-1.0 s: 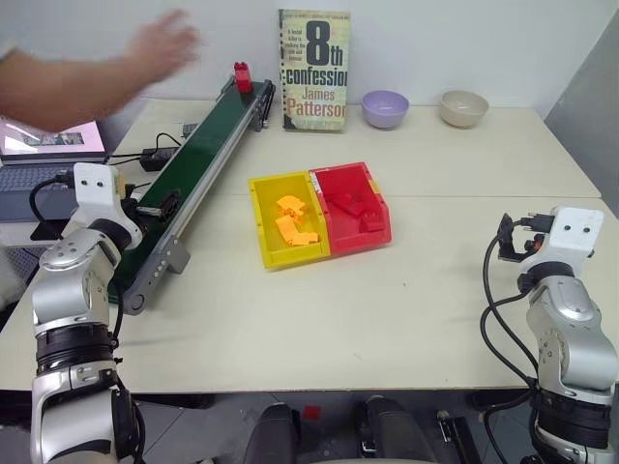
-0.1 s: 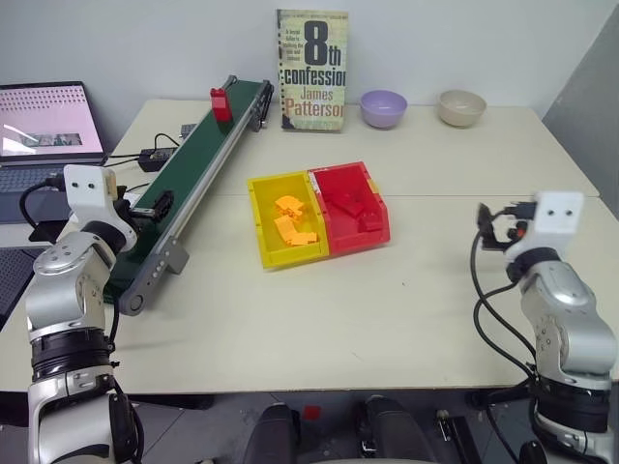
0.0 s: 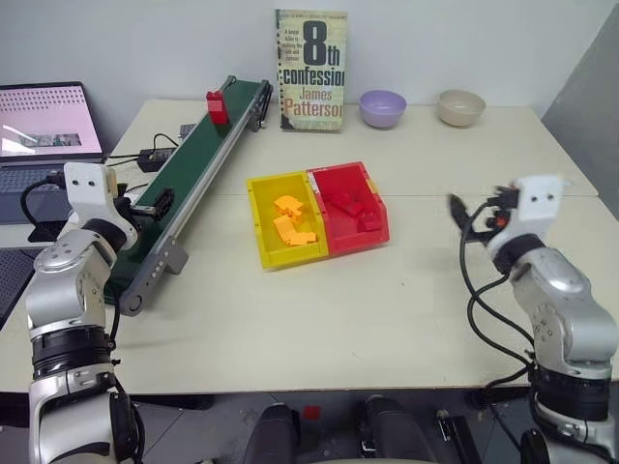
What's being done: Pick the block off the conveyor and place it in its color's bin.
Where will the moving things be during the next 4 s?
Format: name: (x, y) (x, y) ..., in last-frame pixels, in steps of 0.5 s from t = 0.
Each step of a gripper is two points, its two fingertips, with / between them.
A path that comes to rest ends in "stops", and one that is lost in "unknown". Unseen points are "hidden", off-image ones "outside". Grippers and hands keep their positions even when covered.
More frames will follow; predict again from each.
red toy block: (217, 107) (204, 126) (191, 145) (168, 173) (145, 201) (161, 173) (344, 175) (350, 197) (343, 222)
left gripper: (123, 185)/(171, 190) (128, 181)/(176, 187) (133, 177)/(180, 183) (133, 185)/(177, 192) (131, 194)/(173, 201) (150, 166)/(184, 171) (341, 165)/(369, 183) (349, 161)/(374, 190) (346, 159)/(368, 191)
right gripper: (451, 194)/(498, 188) (396, 218)/(431, 193) (341, 243)/(364, 198) (340, 244)/(361, 199) (339, 246)/(360, 199) (346, 248)/(368, 204) (399, 227)/(443, 206) stops

